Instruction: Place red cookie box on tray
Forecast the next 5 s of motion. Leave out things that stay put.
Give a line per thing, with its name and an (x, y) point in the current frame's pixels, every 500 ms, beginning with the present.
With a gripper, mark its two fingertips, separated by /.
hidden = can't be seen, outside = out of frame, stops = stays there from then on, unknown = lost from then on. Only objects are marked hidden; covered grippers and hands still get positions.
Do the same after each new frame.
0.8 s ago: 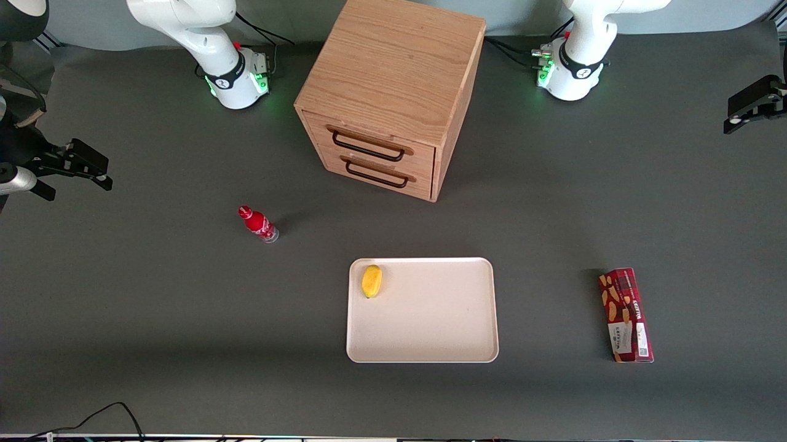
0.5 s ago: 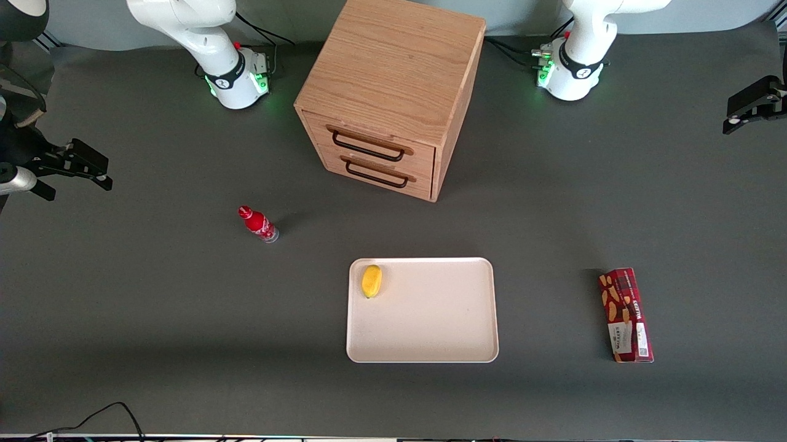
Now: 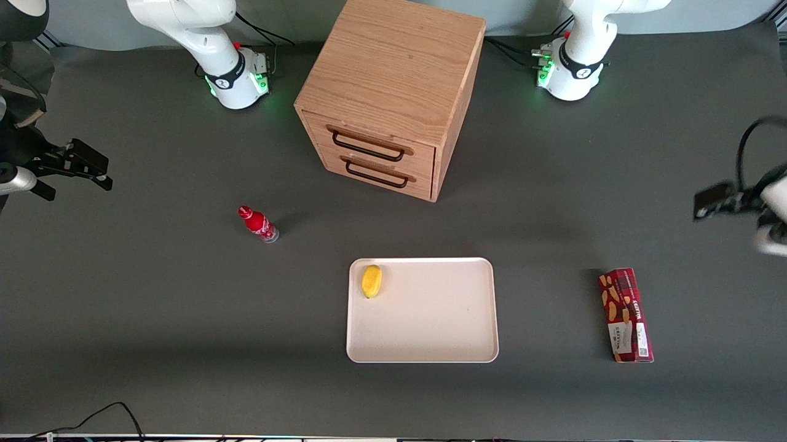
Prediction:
red cookie box: (626, 316) (626, 316) (626, 316) (627, 317) (633, 322) (573, 288) (517, 268) (472, 297) (465, 299) stops
gripper: (695, 219)/(754, 228) (624, 313)/(666, 312) (606, 317)/(643, 316) (615, 317)/(631, 317) (641, 327)/(647, 327) (619, 266)/(626, 265) (502, 273)/(508, 272) (468, 300)/(473, 300) (461, 302)/(466, 302) (460, 304)/(469, 304) (460, 309)/(496, 308)

